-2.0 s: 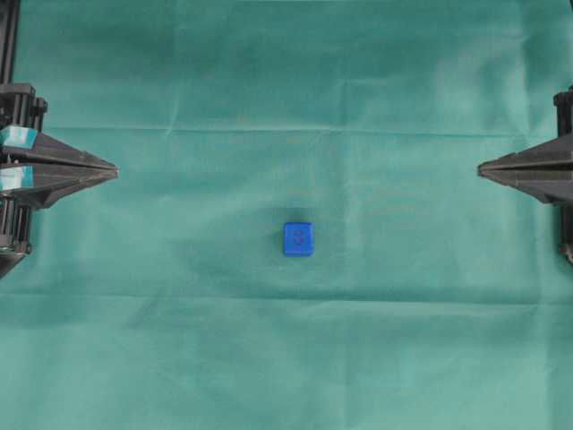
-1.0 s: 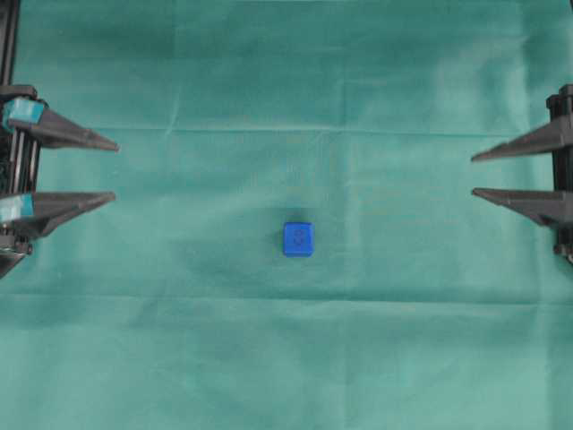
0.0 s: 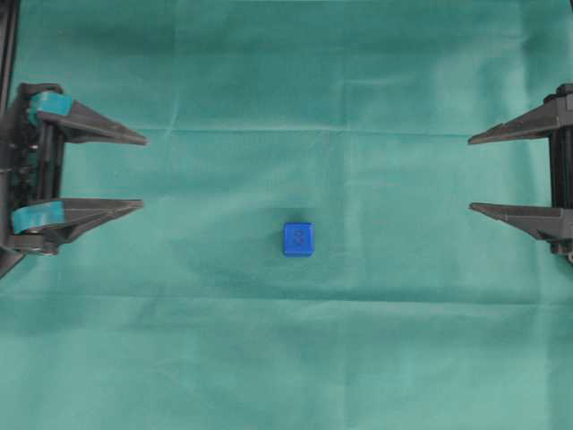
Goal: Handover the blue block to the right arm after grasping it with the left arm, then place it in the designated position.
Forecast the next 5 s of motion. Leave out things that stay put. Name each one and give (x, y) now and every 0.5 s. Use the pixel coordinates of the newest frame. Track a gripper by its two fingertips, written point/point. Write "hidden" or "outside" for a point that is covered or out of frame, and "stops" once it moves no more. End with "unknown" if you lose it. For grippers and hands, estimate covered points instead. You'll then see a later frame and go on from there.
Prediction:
robot's left gripper: (149, 124)/(141, 209) (227, 121)/(222, 208) (305, 125)/(303, 212) (307, 134)/(305, 218) (315, 157)/(313, 235) (304, 166)/(302, 242) (307, 166)/(306, 241) (308, 166)/(306, 241) (307, 166)/(306, 241) (308, 172)/(306, 245) (310, 199)/(309, 264)
robot's right gripper: (488, 211)/(481, 129) (485, 212)/(478, 130) (482, 213)/(476, 130) (482, 212)/(476, 130) (480, 213)/(474, 131) (479, 214)/(473, 132) (477, 214)/(471, 133) stops

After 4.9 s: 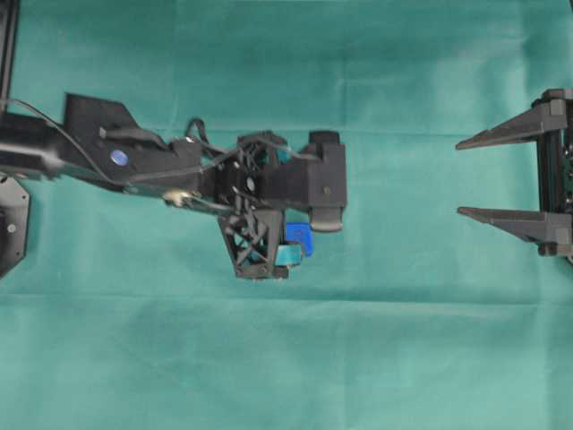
blue block: (298, 239) (298, 239) (298, 239) (298, 239) (297, 242) (297, 238) (297, 235) (298, 229) (302, 221) (305, 214) (307, 212)
robot's left gripper: (310, 190)/(309, 257) (309, 208)/(308, 269) (306, 212)/(306, 270) (308, 213)/(308, 270) (305, 228)/(304, 255) (304, 228)/(304, 255) (304, 221)/(303, 250) (310, 215)/(308, 246) (316, 205)/(314, 241) (315, 194)/(313, 233) (315, 193)/(313, 233)

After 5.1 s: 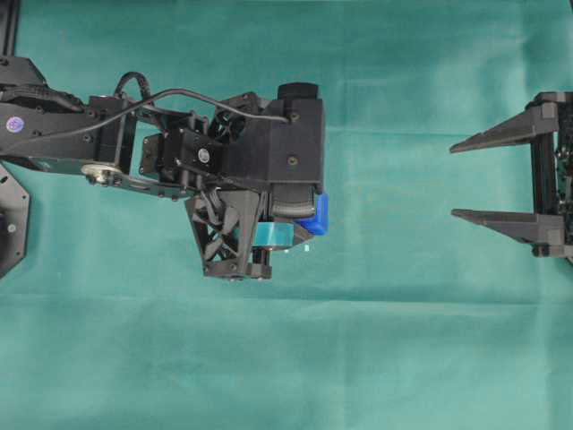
blue block: (307, 212) (308, 211) (296, 201) (278, 197) (278, 197) (279, 193) (279, 190) stops
robot's left gripper: (316, 193)/(313, 233) (317, 193)/(315, 232) (308, 185)/(305, 225) (292, 179)/(289, 220) (292, 179)/(288, 219) (292, 175)/(290, 215) (292, 172)/(290, 212) stops
robot's right gripper: (468, 218)/(462, 138) (468, 217)/(462, 138) (469, 218)/(463, 137) (470, 218)/(465, 134) (469, 218)/(463, 135) (467, 220)/(468, 134) (461, 221)/(474, 164) (460, 221)/(474, 169) (457, 221)/(471, 168) (399, 222)/(401, 170) (332, 224)/(322, 174)

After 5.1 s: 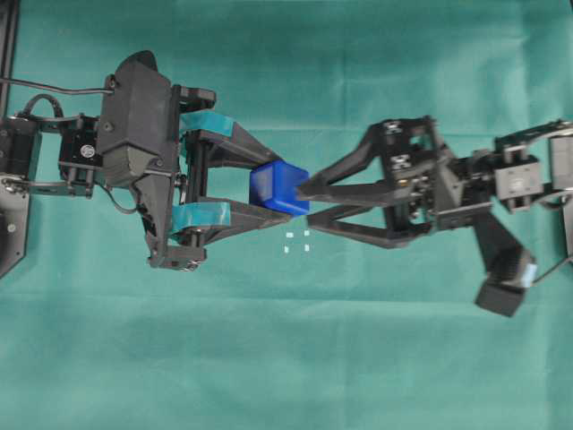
blue block: (279, 188) (279, 188) (278, 187) (278, 186) (278, 187) (278, 187) (279, 187) (282, 189) (285, 195) (297, 207) (298, 202)
robot's left gripper: (292, 170)/(290, 210) (292, 170)/(290, 210) (292, 170)/(290, 210) (290, 169)/(289, 209) (290, 166)/(288, 215) (286, 155)/(281, 241) (259, 152)/(252, 238) (226, 147)/(217, 234) stops
robot's right gripper: (321, 223)/(308, 174) (286, 223)/(268, 174) (284, 218)/(268, 178) (284, 213)/(270, 180) (284, 213)/(269, 180) (284, 213)/(269, 179) (285, 212)/(271, 178) (287, 214)/(272, 181) (292, 225)/(278, 178) (298, 235)/(289, 172) (296, 228)/(292, 169)

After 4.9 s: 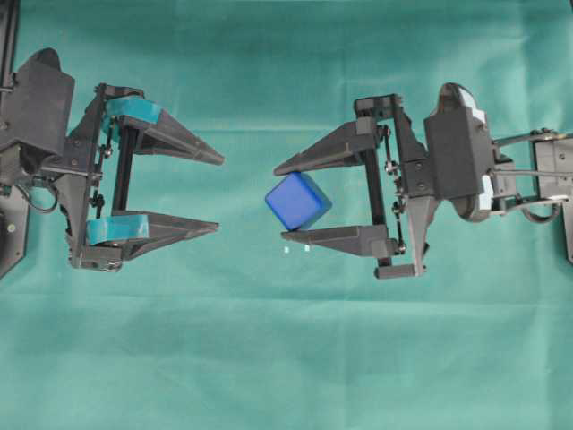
blue block: (298, 202) (298, 202) (298, 202) (302, 199) (319, 196) (341, 197) (340, 202) (326, 218) (313, 232) (305, 236) (303, 236)
robot's right gripper: (296, 228)/(292, 169) (296, 228)/(292, 169) (296, 228)/(292, 169) (299, 225)/(296, 167) (313, 221)/(316, 169) (331, 219)/(340, 170) (329, 222)/(338, 174) (313, 238)/(320, 192) (297, 253)/(303, 212) (289, 254)/(296, 215) (290, 253)/(297, 215)

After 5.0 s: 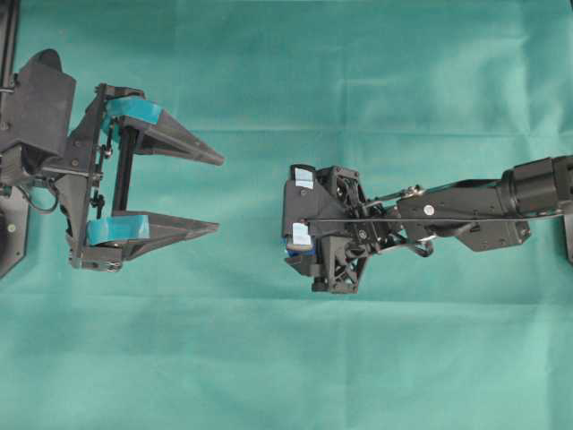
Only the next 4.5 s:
blue block: (303, 236) (303, 236) (312, 233) (320, 230) stops
robot's right gripper: (290, 253)/(297, 215) (292, 252)/(299, 214) (287, 260)/(298, 206) (287, 260)/(298, 206) (288, 248)/(301, 190) (310, 221)/(326, 157) (324, 209)/(342, 142) (340, 205)/(352, 132) (374, 203)/(378, 119) (389, 201)/(391, 114)

